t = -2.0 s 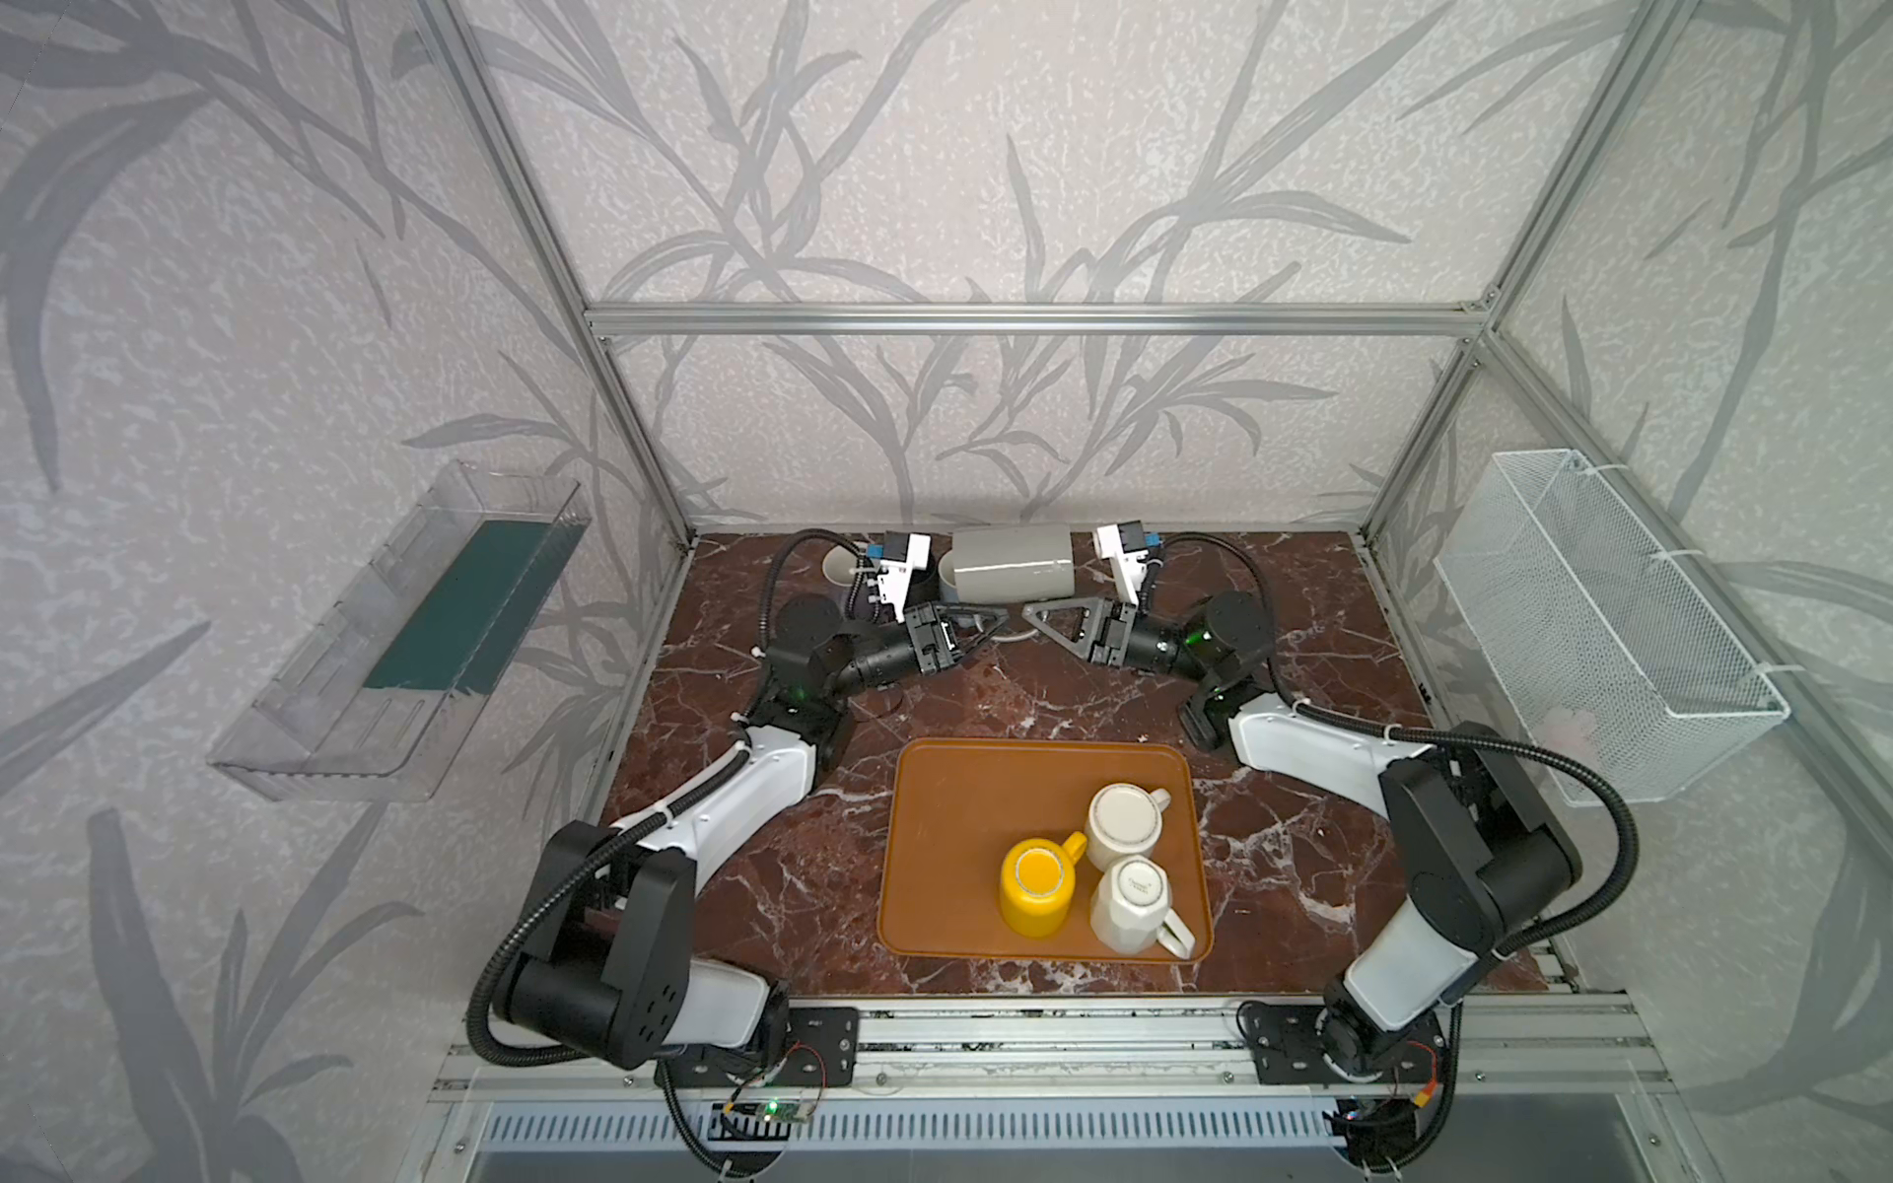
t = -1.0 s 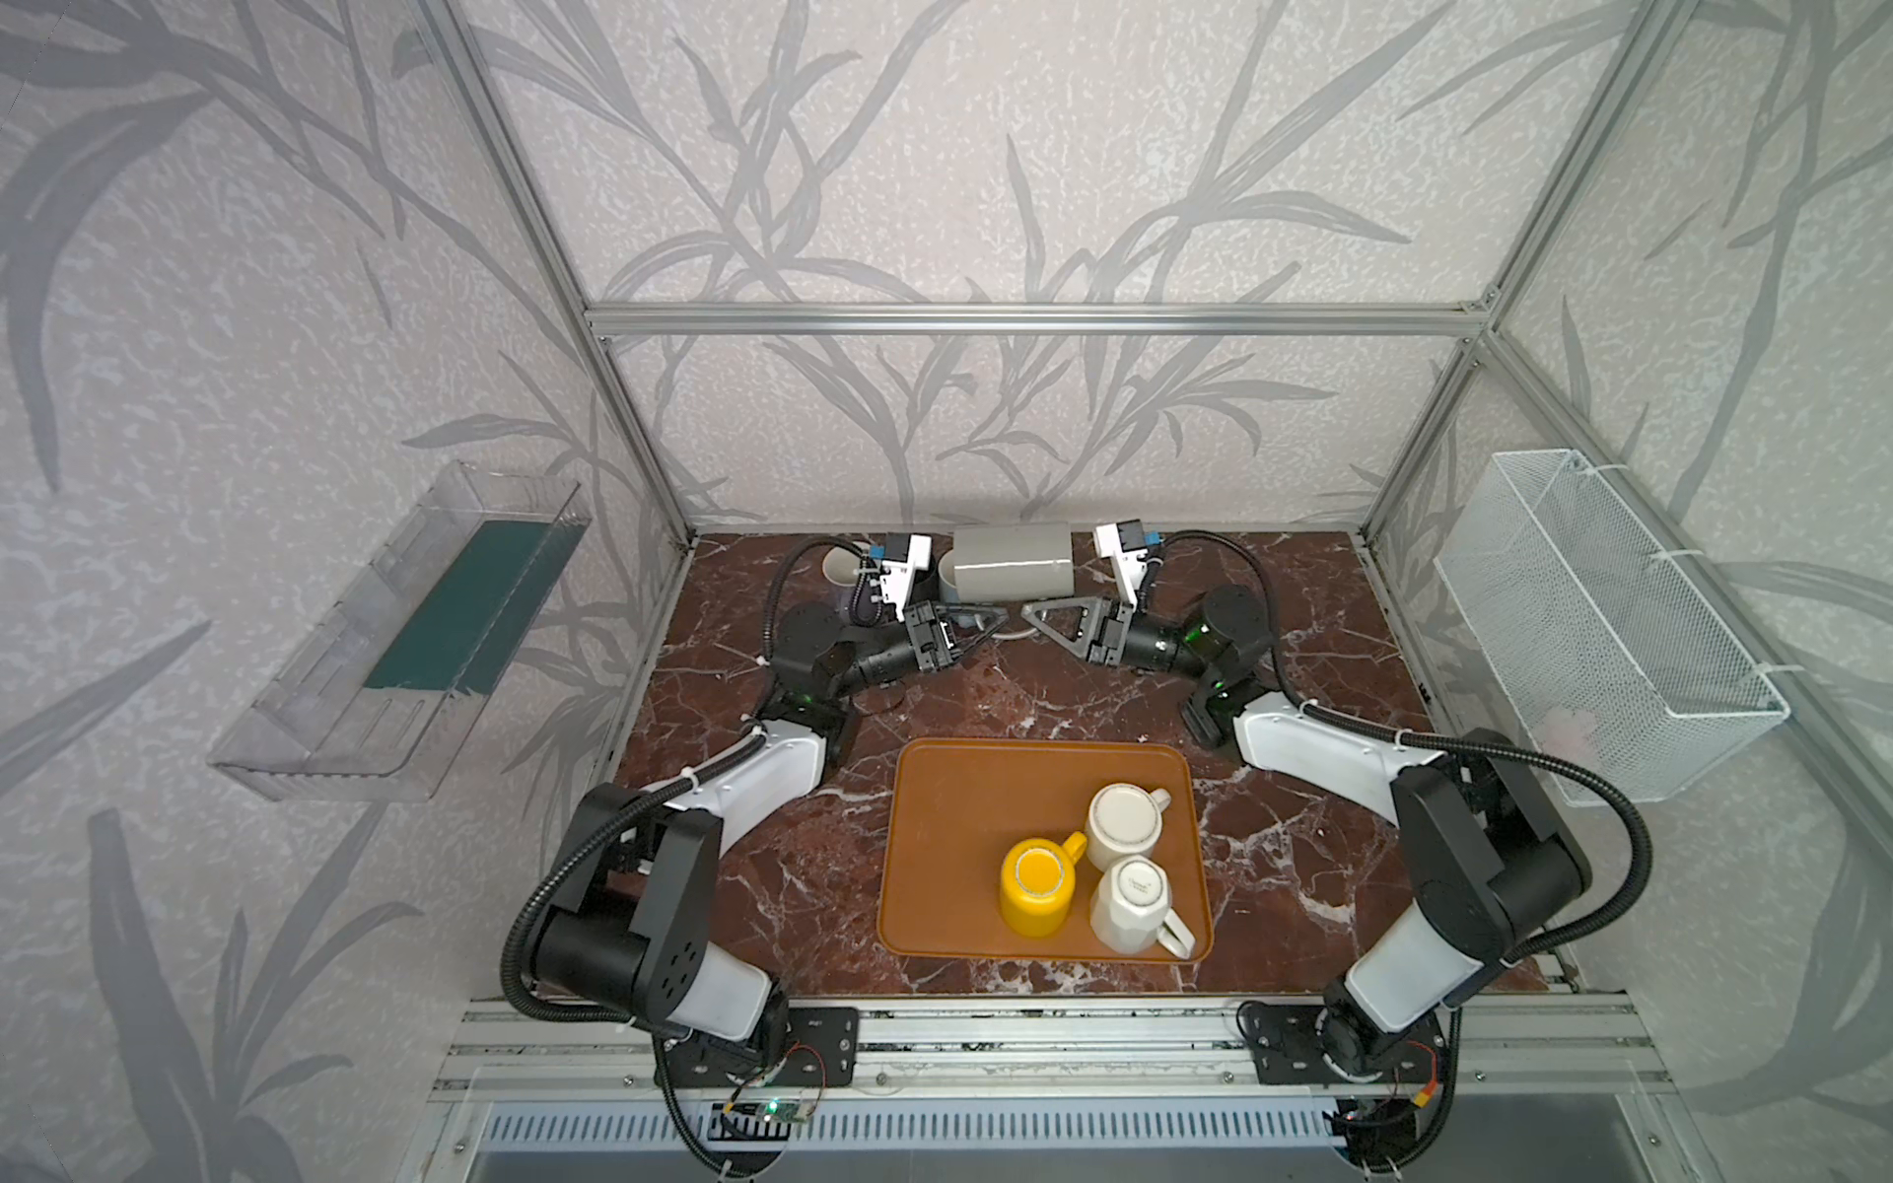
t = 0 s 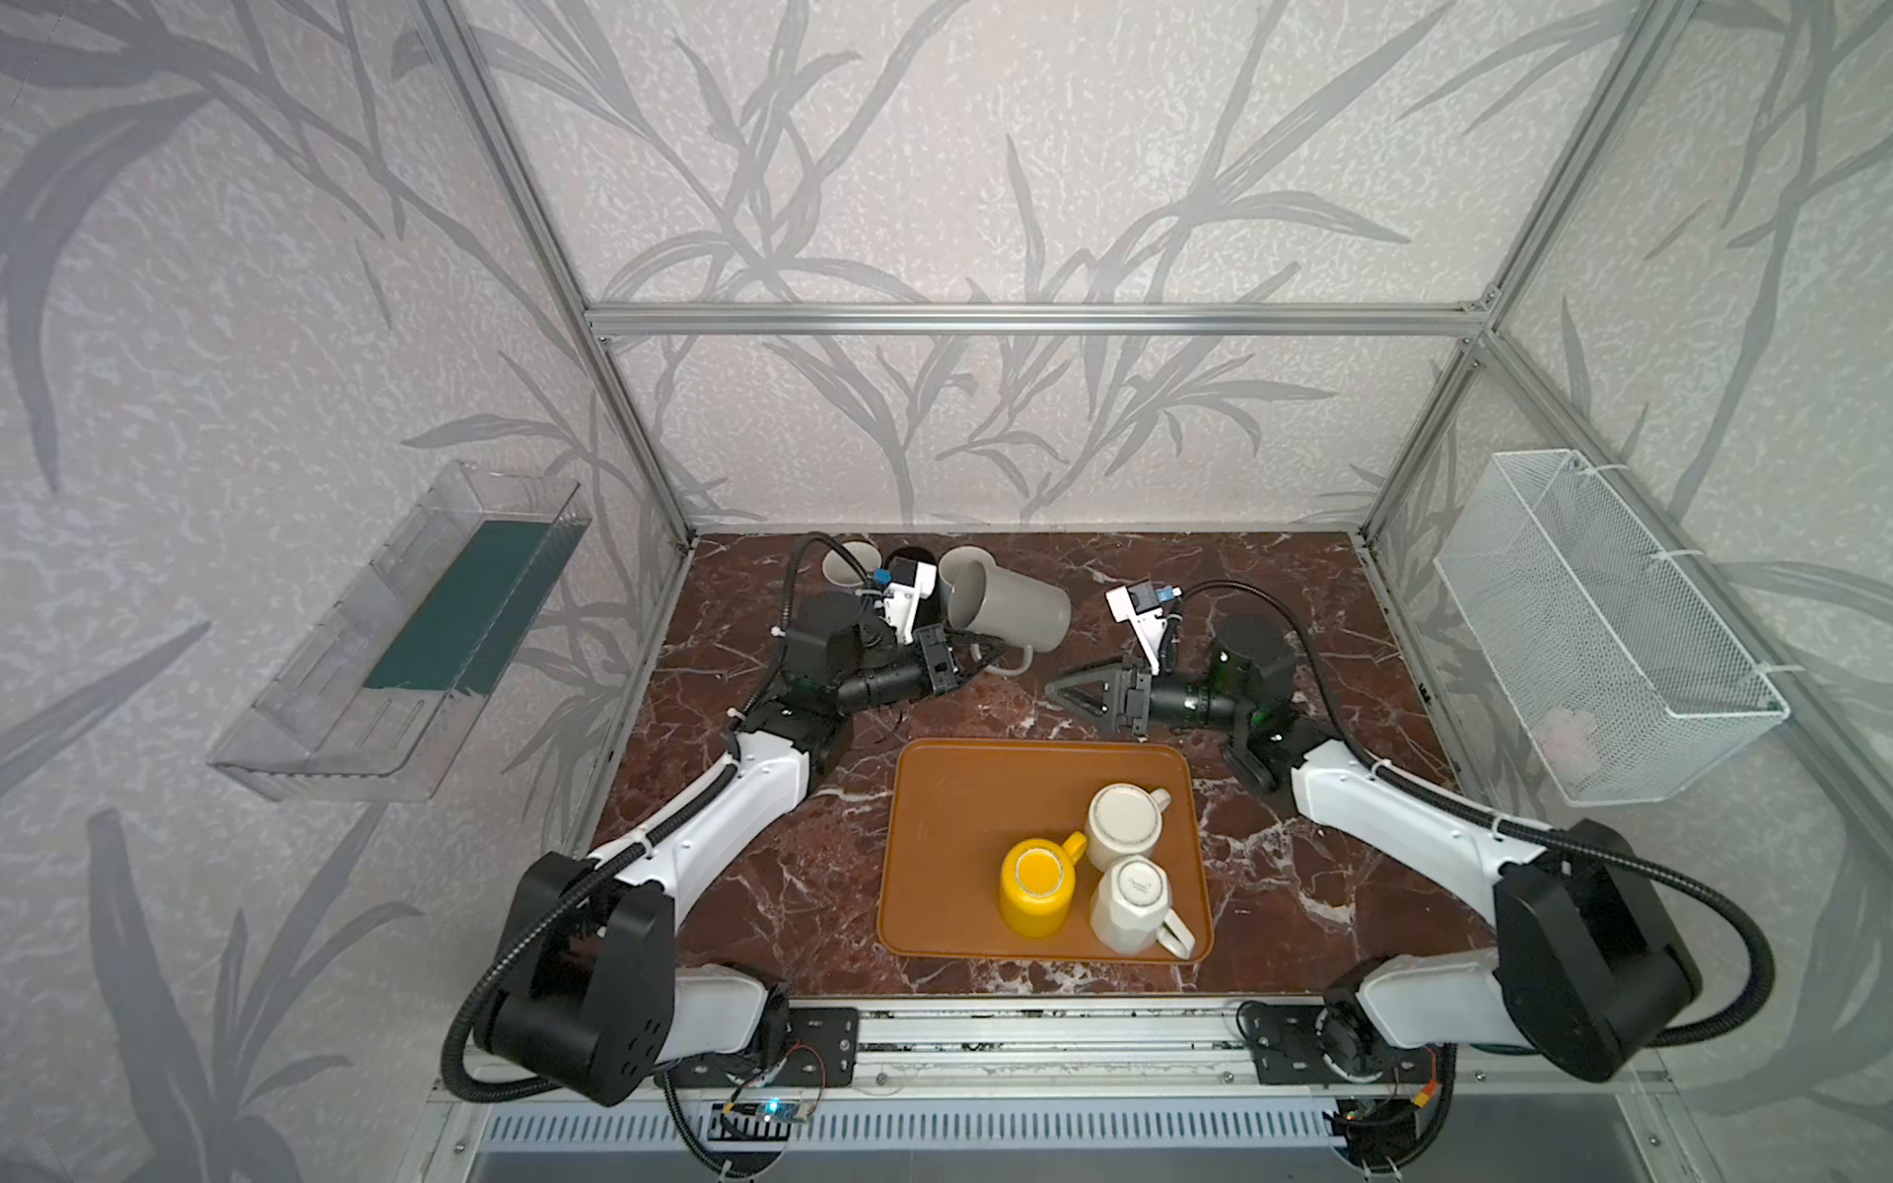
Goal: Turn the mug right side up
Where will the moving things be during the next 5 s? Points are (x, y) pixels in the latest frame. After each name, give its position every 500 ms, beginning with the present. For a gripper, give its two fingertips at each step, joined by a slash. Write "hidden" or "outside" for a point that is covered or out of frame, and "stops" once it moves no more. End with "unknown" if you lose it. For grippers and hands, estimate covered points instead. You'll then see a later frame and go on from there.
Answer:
robot's left gripper: (999, 648)/(1003, 646) (1002, 670)/(1008, 669) (1011, 652)/(1019, 651) (1027, 642)/(1035, 641) (1026, 630)/(1034, 630) (1022, 622)/(1030, 623) (1021, 619)/(1028, 619) (1023, 615)/(1030, 616) (1021, 613)/(1029, 614) (1014, 607)/(1039, 609) (1001, 600)/(1050, 605)
robot's right gripper: (1046, 689)/(1053, 677) (1091, 712)/(1116, 701) (1106, 738)/(1133, 729) (1116, 745)/(1144, 736) (1122, 749)/(1150, 741) (1127, 750)/(1155, 741) (1131, 756)/(1160, 747) (1133, 760)/(1162, 750) stops

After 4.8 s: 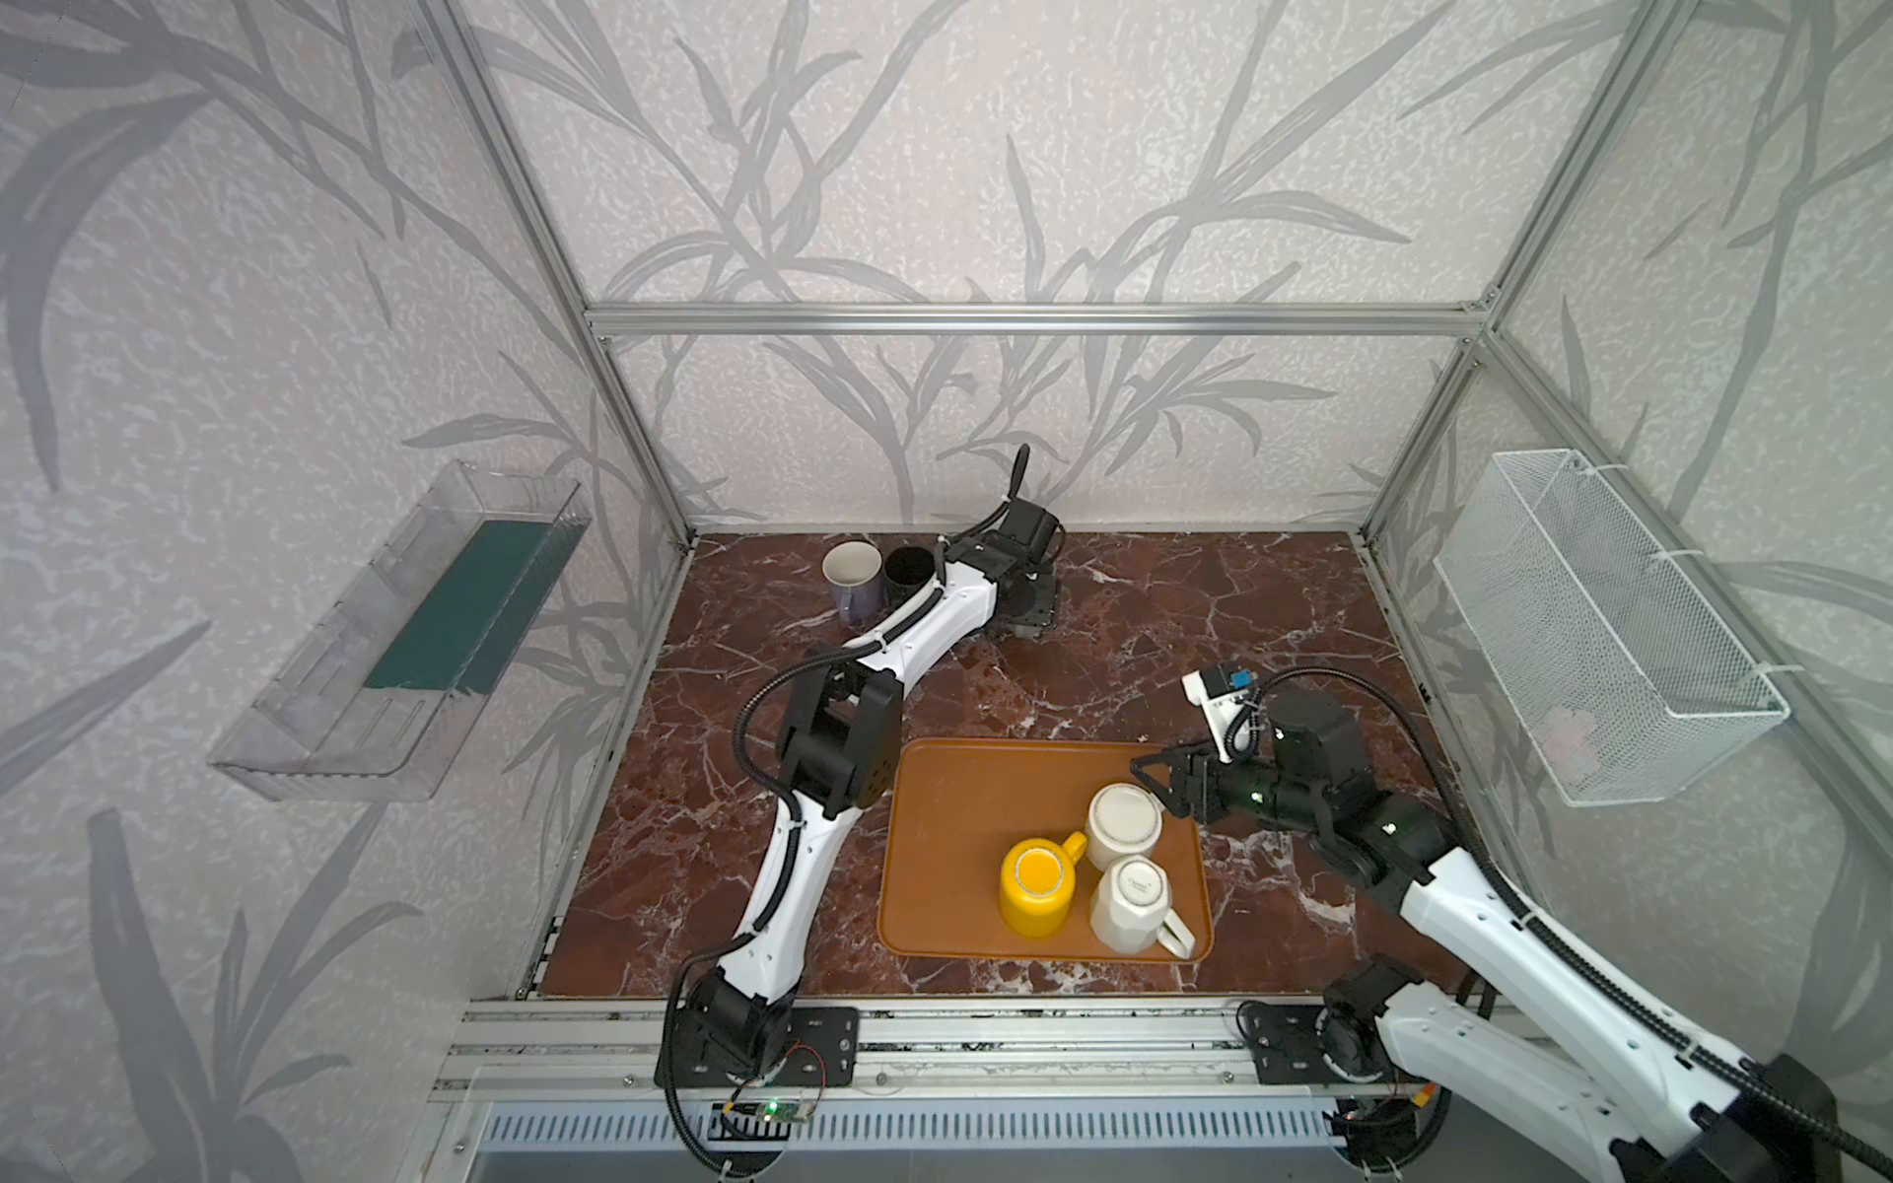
yellow mug: (1038, 884) (1038, 884) (1038, 884) (1038, 884) (1038, 884) (1038, 884) (1035, 888) (1031, 886) (1026, 875) (1014, 848) (1010, 842)
robot's left gripper: (1005, 604)/(1050, 608) (993, 588)/(1045, 592) (968, 603)/(1022, 607) (951, 635)/(1005, 640) (921, 656)/(977, 661) (914, 657)/(971, 662) (910, 659)/(967, 664) (906, 660)/(964, 666) (904, 659)/(962, 665) (897, 660)/(956, 666) (886, 661)/(946, 667)
robot's right gripper: (1131, 767)/(1159, 757) (1114, 784)/(1146, 767) (1122, 827)/(1158, 803) (1084, 878)/(1114, 834) (1058, 908)/(1081, 853) (1045, 918)/(1071, 857) (1026, 917)/(1052, 849) (1028, 927)/(1046, 846) (1021, 905)/(1041, 835) (996, 863)/(1044, 814) (968, 843)/(1032, 793)

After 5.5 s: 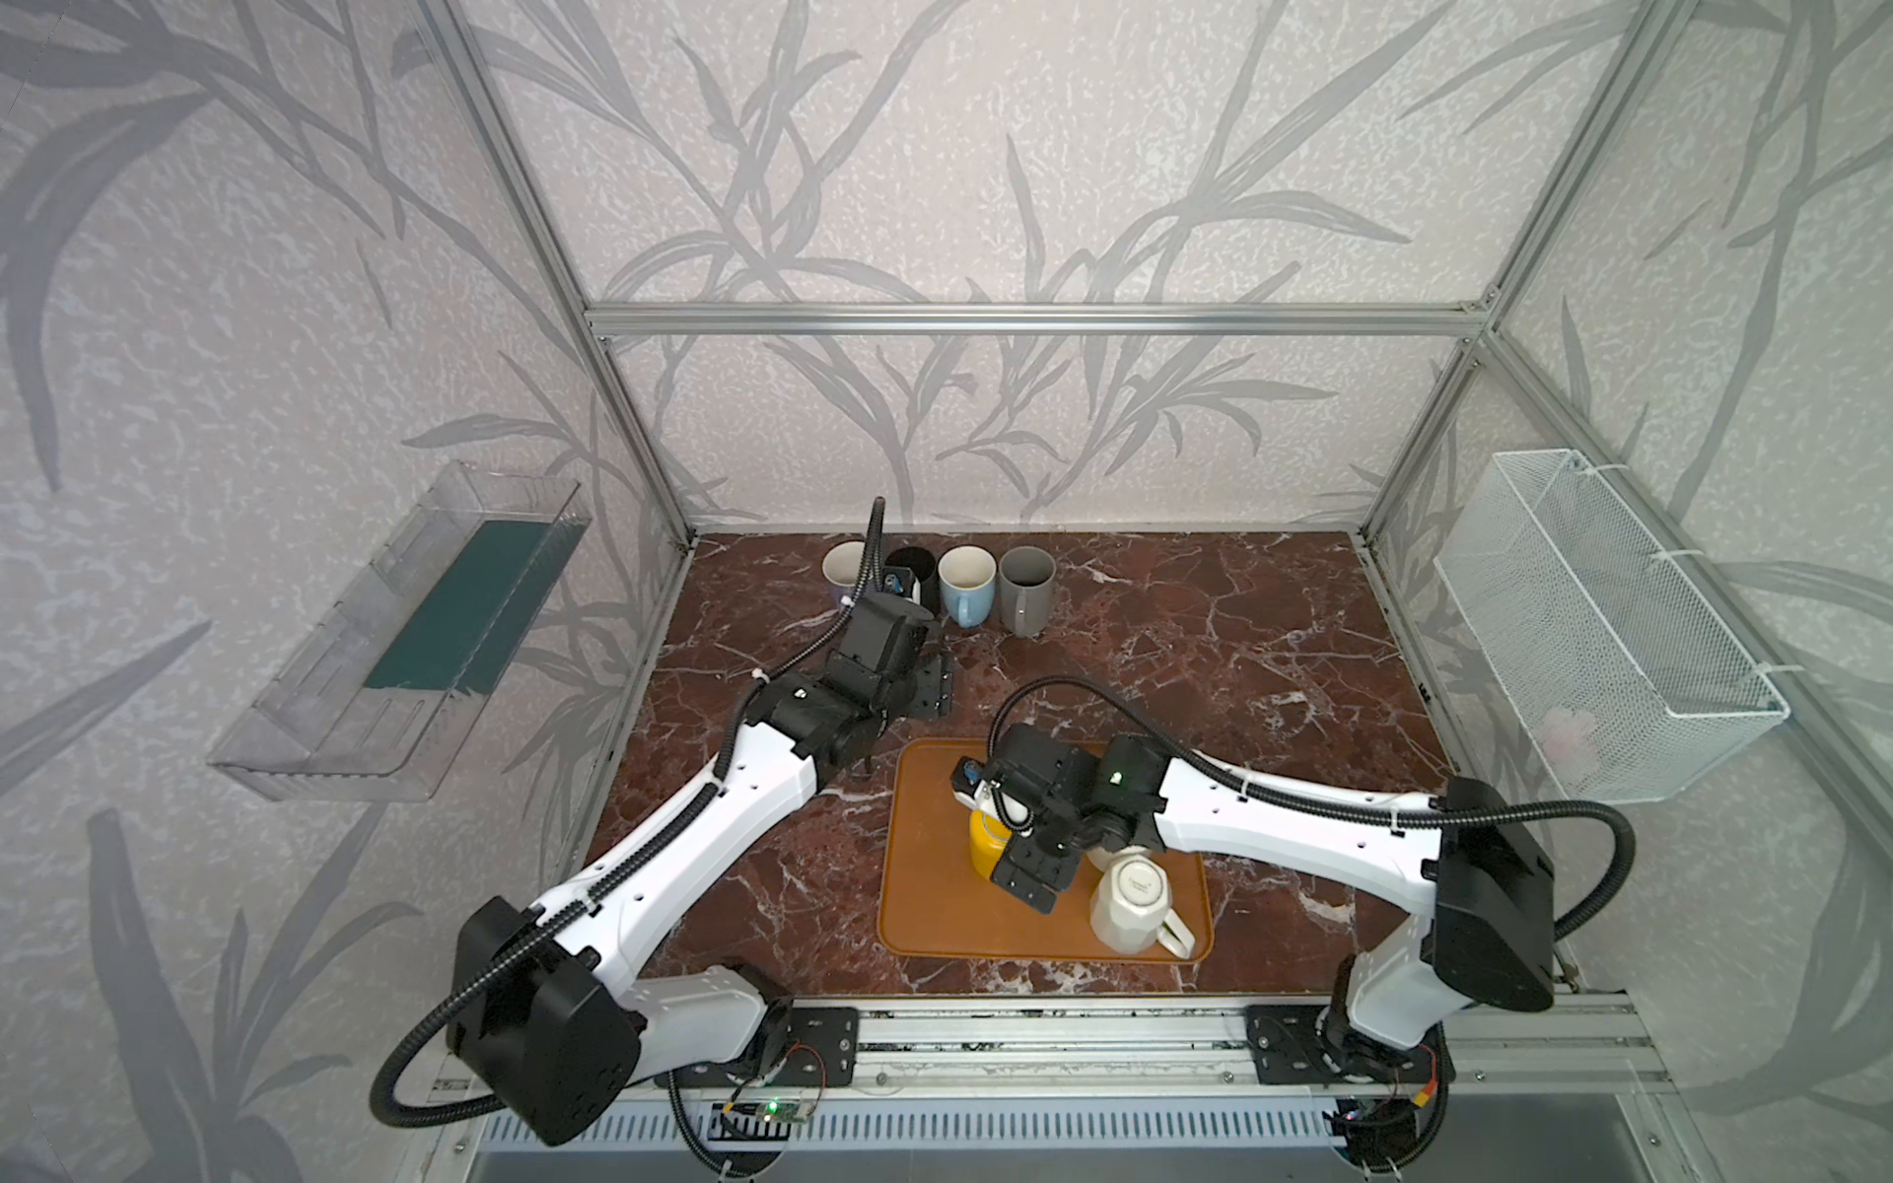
yellow mug: (1006, 837) (1004, 839) (1000, 847) (1000, 851) (995, 847) (989, 839) (1006, 788) (1029, 726) (1041, 671) (1013, 641) (1003, 626)
robot's left gripper: (884, 661)/(944, 667) (884, 662)/(944, 667) (884, 662)/(943, 667) (883, 662)/(942, 668) (883, 663)/(942, 668) (883, 663)/(942, 668) (877, 667)/(937, 672) (888, 681)/(944, 686) (923, 686)/(968, 692) (962, 680)/(994, 686) (984, 670)/(1004, 677)
robot's right gripper: (1009, 882)/(1045, 805) (1030, 874)/(1054, 818) (1032, 885)/(1047, 851) (1034, 893)/(1045, 866) (1030, 884)/(1036, 871) (1025, 873)/(1031, 861) (1046, 814)/(1055, 805) (1054, 765)/(1062, 760) (1051, 703)/(1057, 701) (1025, 677)/(1028, 675) (1011, 672)/(1012, 669)

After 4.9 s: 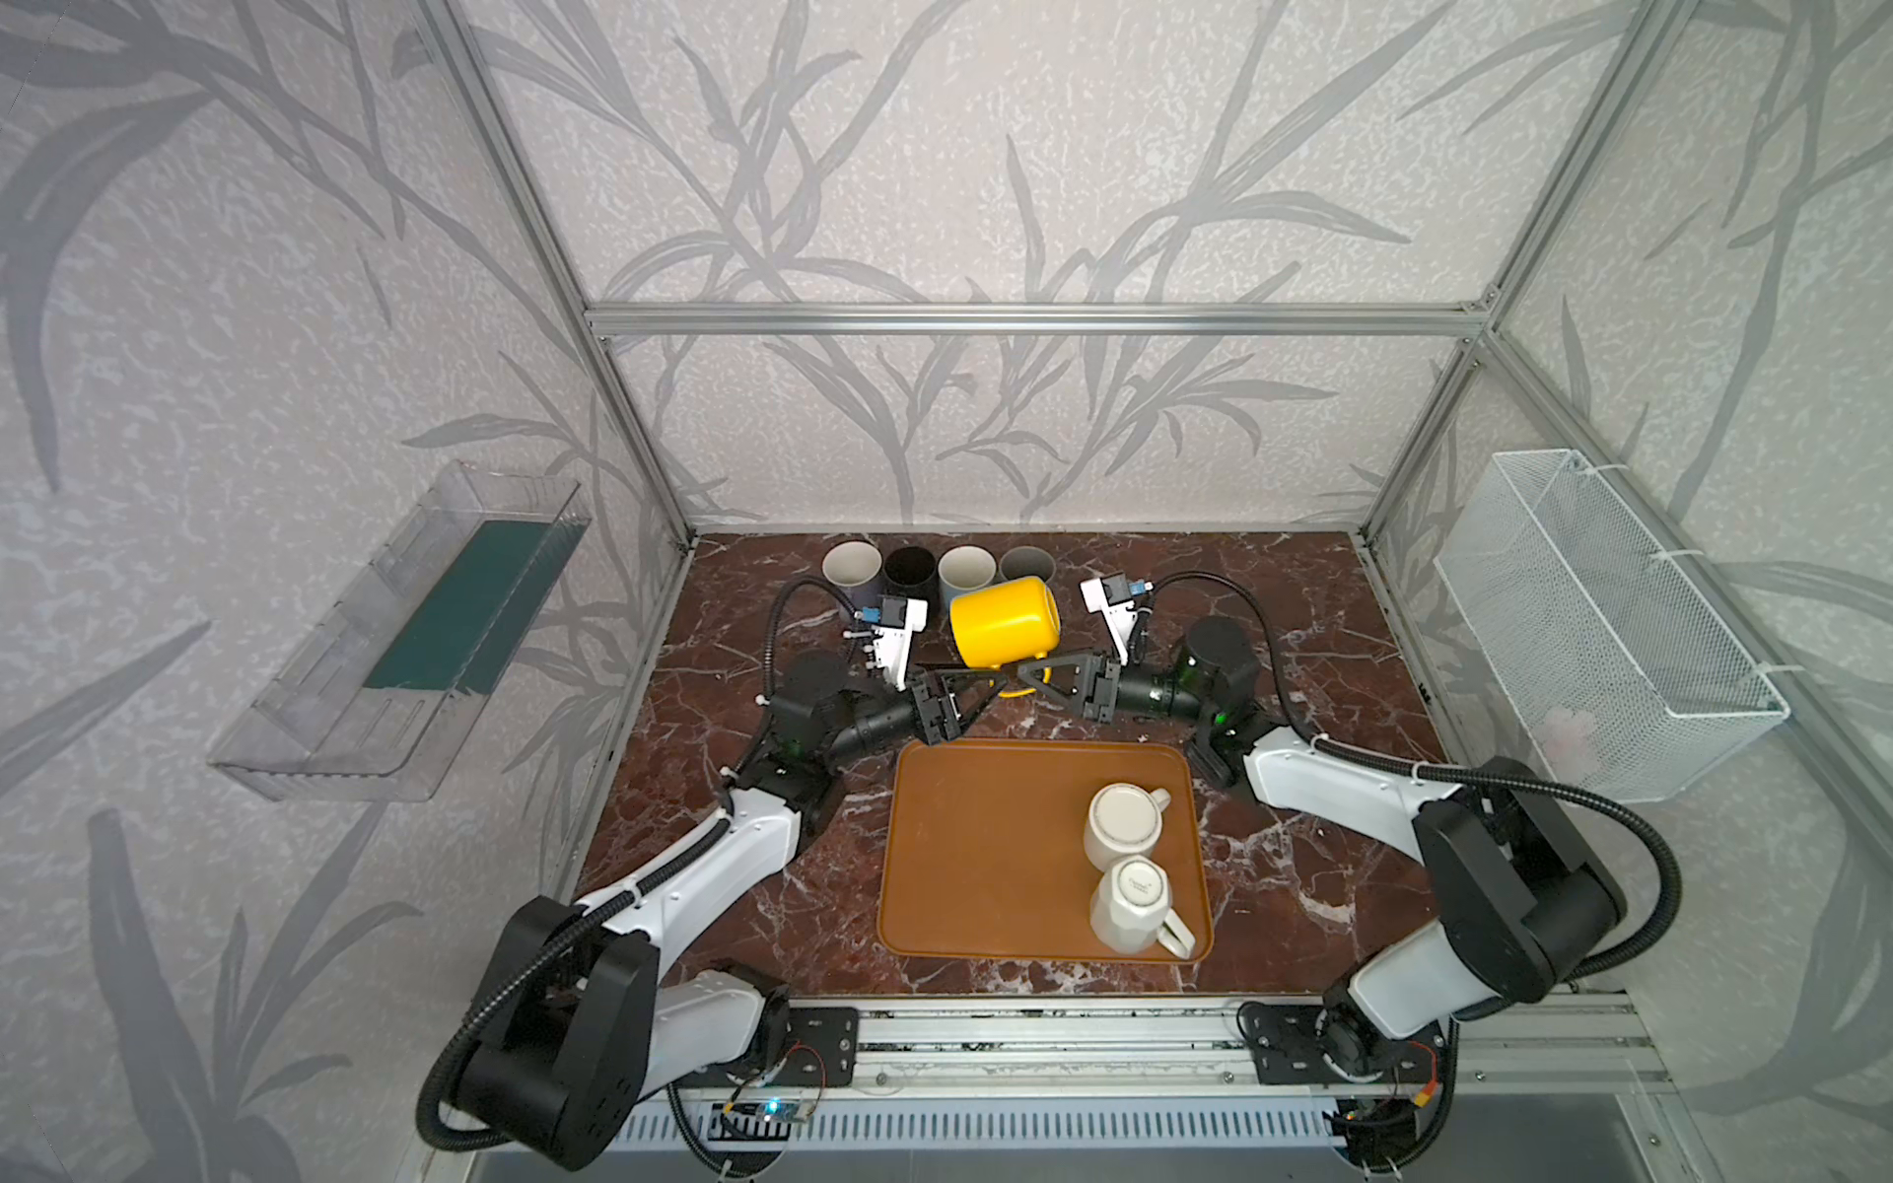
yellow mug: (1006, 627) (991, 621) (988, 624) (988, 624) (978, 622) (955, 623) (931, 633) (898, 634) (830, 611) (792, 599) (776, 591)
robot's left gripper: (980, 671)/(1003, 678) (992, 667)/(1002, 672) (989, 673)/(993, 676) (984, 674)/(988, 676) (973, 663)/(977, 664) (954, 667)/(960, 667) (929, 681)/(937, 680) (899, 682)/(908, 681) (820, 652)/(830, 651) (781, 634)/(791, 634) (774, 611)/(783, 611)
robot's right gripper: (1017, 671)/(1018, 668) (1003, 666)/(1002, 662) (998, 668)/(997, 665) (997, 675)/(996, 671) (1000, 683)/(1002, 670) (1005, 695)/(1012, 676) (1033, 699)/(1049, 682) (1057, 701)/(1081, 686) (1077, 719)/(1104, 703) (1107, 755)/(1136, 736) (1122, 774)/(1153, 755)

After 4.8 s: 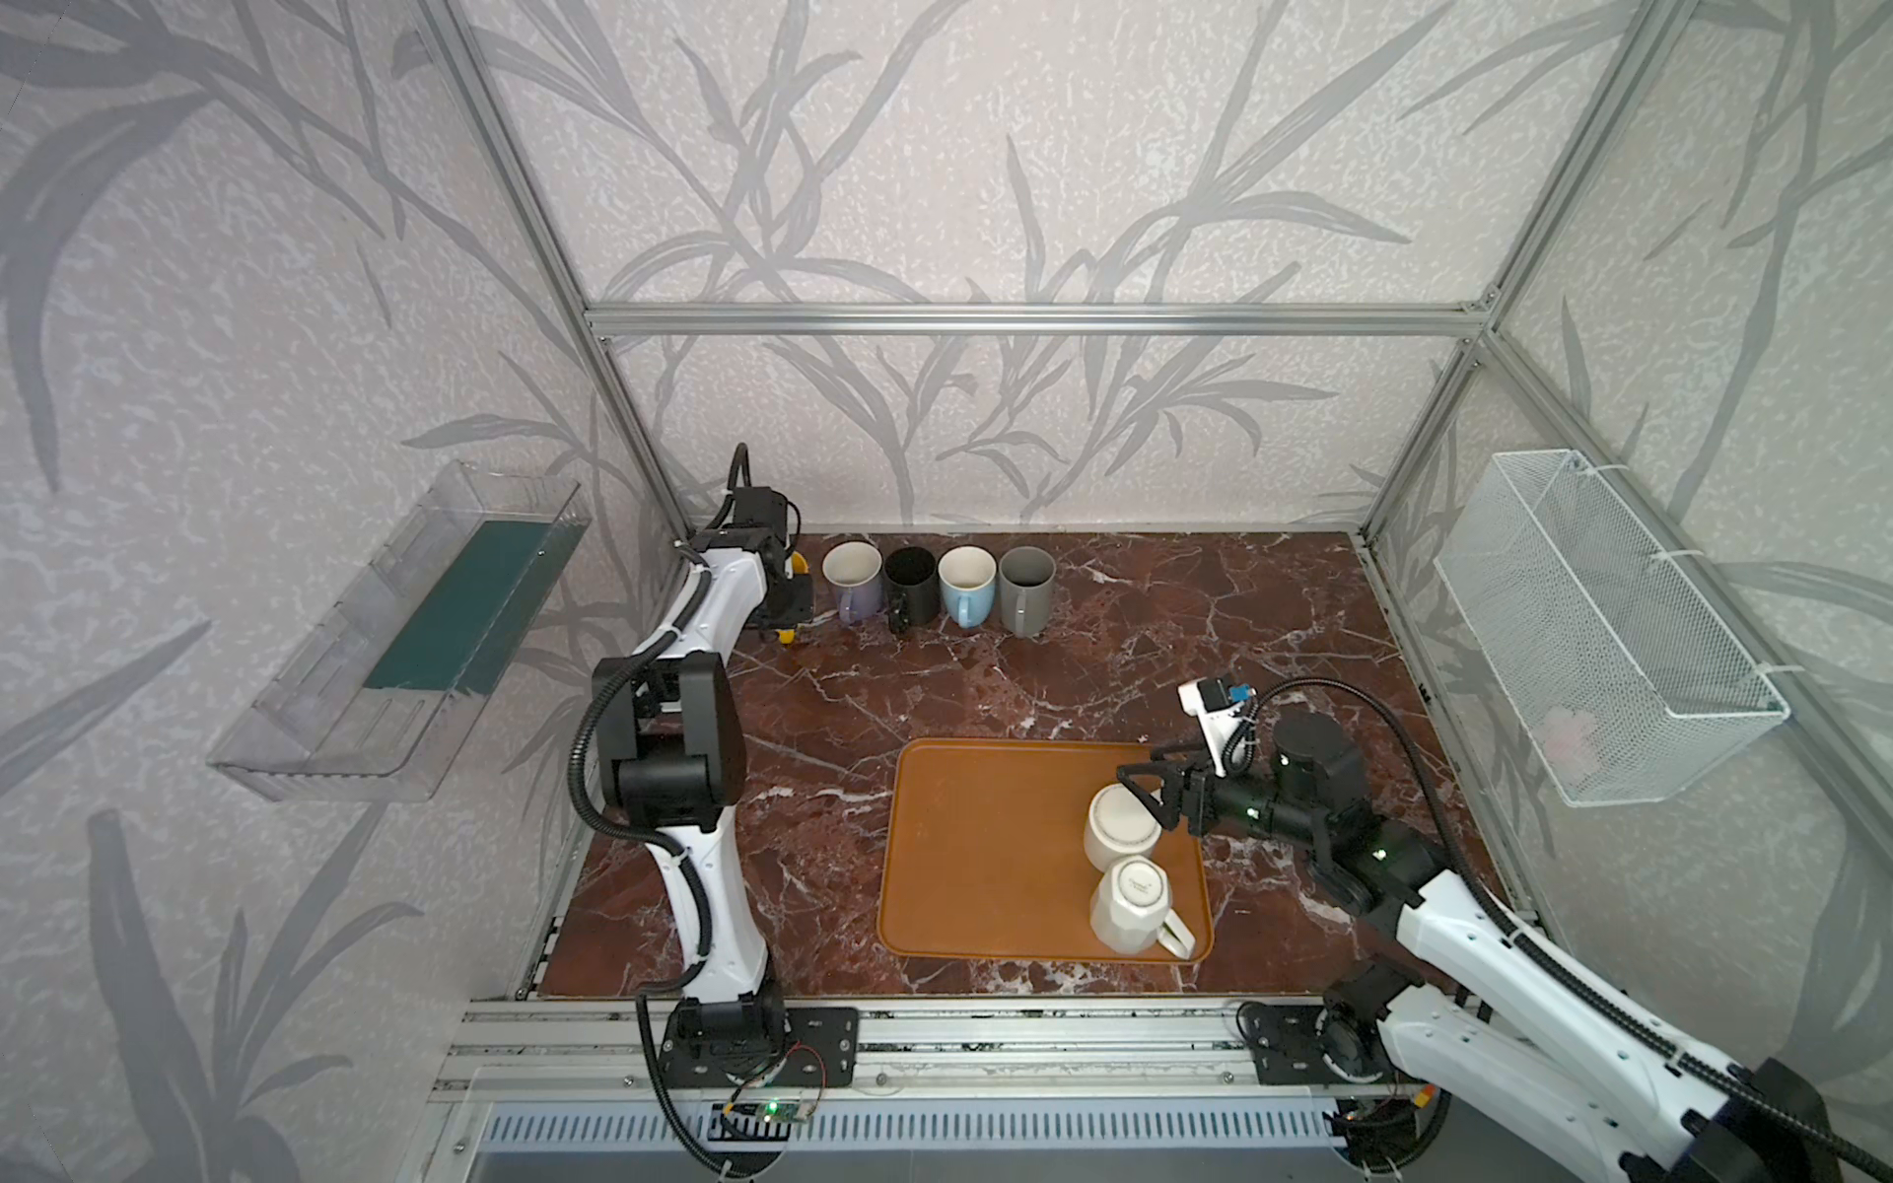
robot's left gripper: (775, 617)/(785, 617) (777, 606)/(786, 606) (781, 599)/(790, 599) (787, 601)/(796, 601) (788, 601)/(797, 602) (790, 602)/(799, 602) (793, 606)/(801, 606) (788, 607)/(803, 608) (775, 608)/(813, 608) (759, 589)/(811, 588) (749, 586)/(808, 579)
robot's right gripper: (1119, 771)/(1150, 753) (1123, 774)/(1155, 756) (1127, 780)/(1160, 761) (1133, 786)/(1167, 767) (1132, 787)/(1166, 768) (1133, 788)/(1168, 769) (1133, 786)/(1168, 767) (1133, 786)/(1168, 767) (1133, 786)/(1168, 767) (1133, 795)/(1169, 775) (1141, 809)/(1182, 787)

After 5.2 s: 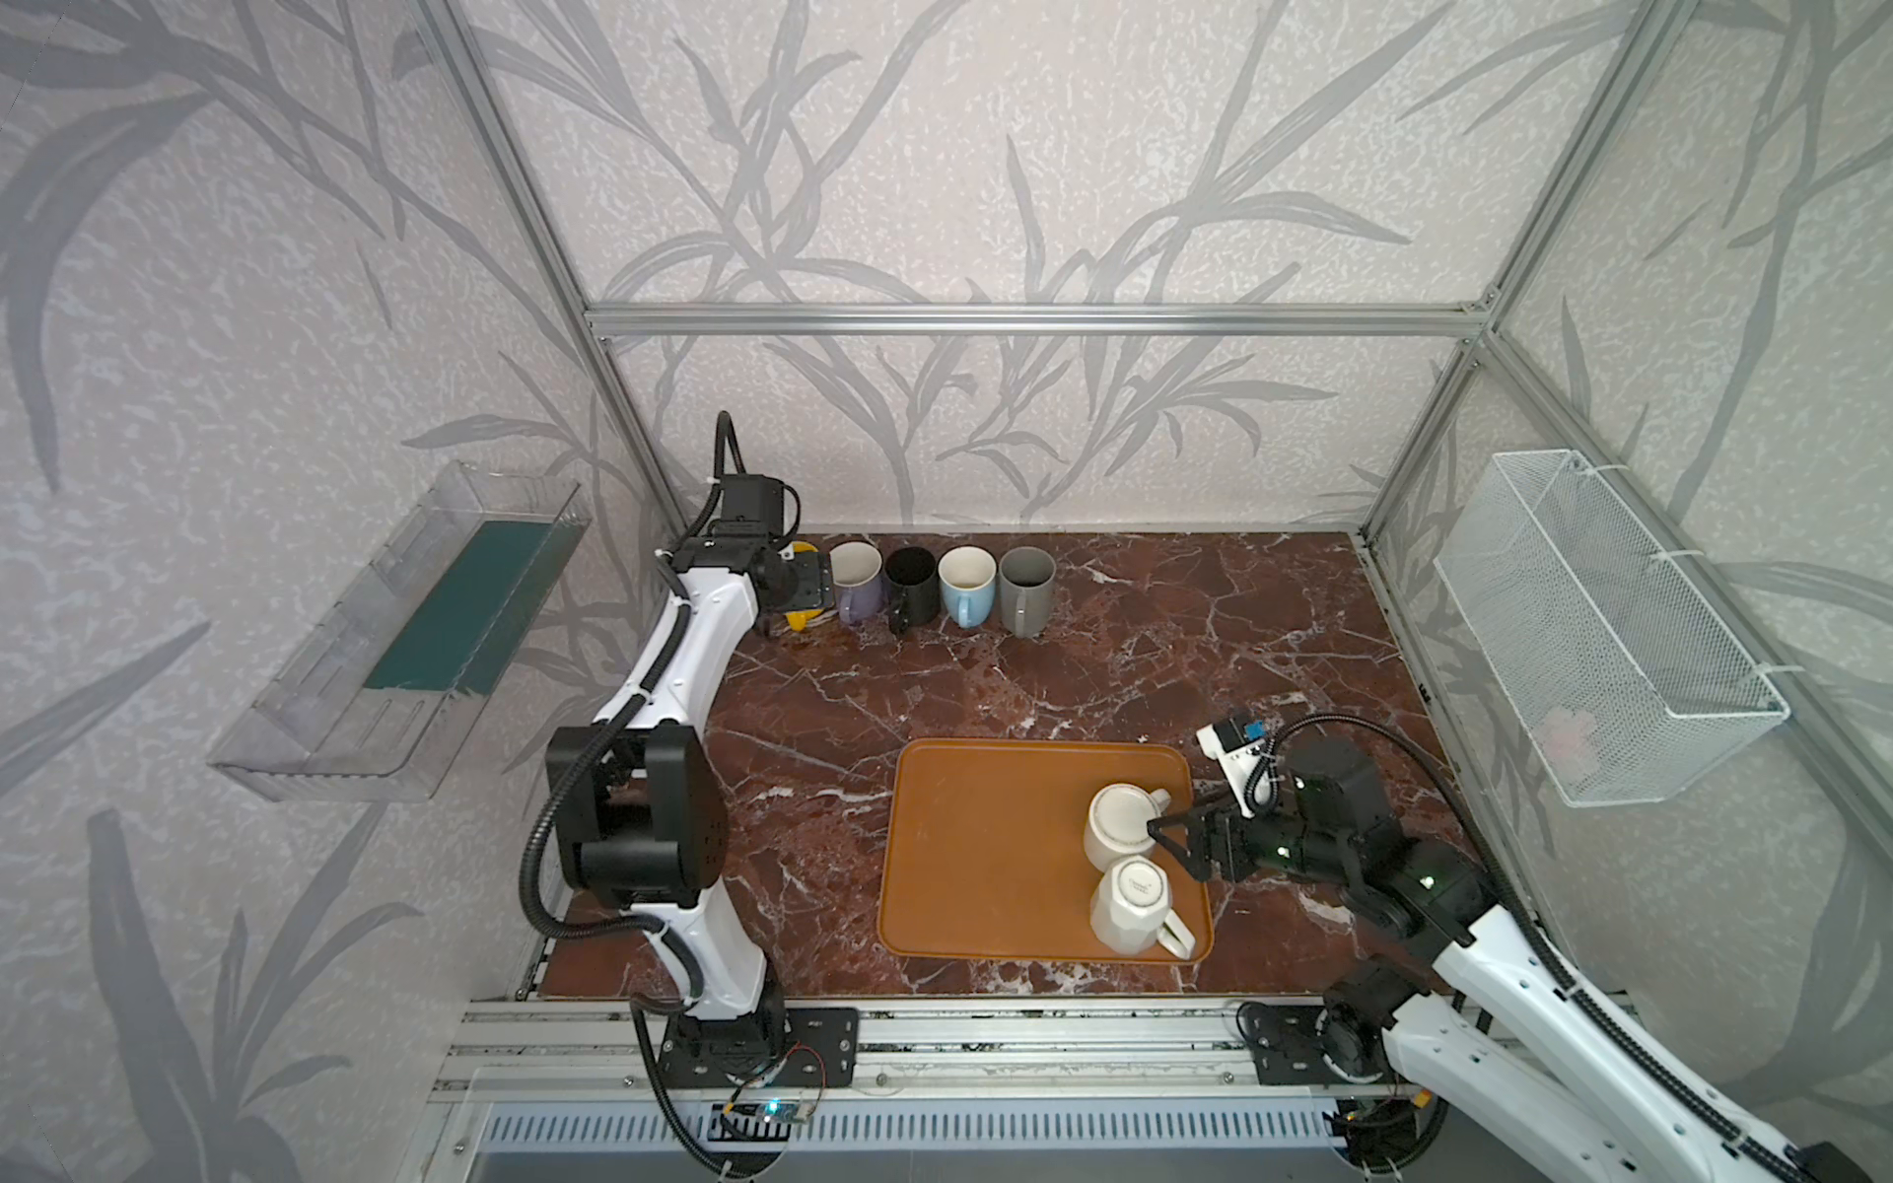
white mug: (1136, 905) (1136, 905) (1136, 905) (1091, 879) (1047, 854) (1012, 810) (1006, 806) (1006, 810) hidden hidden hidden
robot's left gripper: (764, 593)/(824, 585) (852, 638)/(912, 636) (867, 665)/(926, 662) (862, 662)/(923, 659) (862, 672)/(924, 669) (857, 691)/(919, 690) (886, 745)/(946, 747) (945, 813)/(1002, 812) (981, 836)/(1034, 838) (959, 847)/(1002, 854) (999, 846)/(1034, 851)
robot's right gripper: (1149, 826)/(1192, 805) (1135, 918)/(1177, 882) (1139, 941)/(1179, 906) (1102, 930)/(1129, 905) (1050, 885)/(1078, 871) (984, 842)/(1020, 832) (1001, 809)/(1037, 797) (1122, 752)/(1160, 749) (1124, 762)/(1163, 759) stops

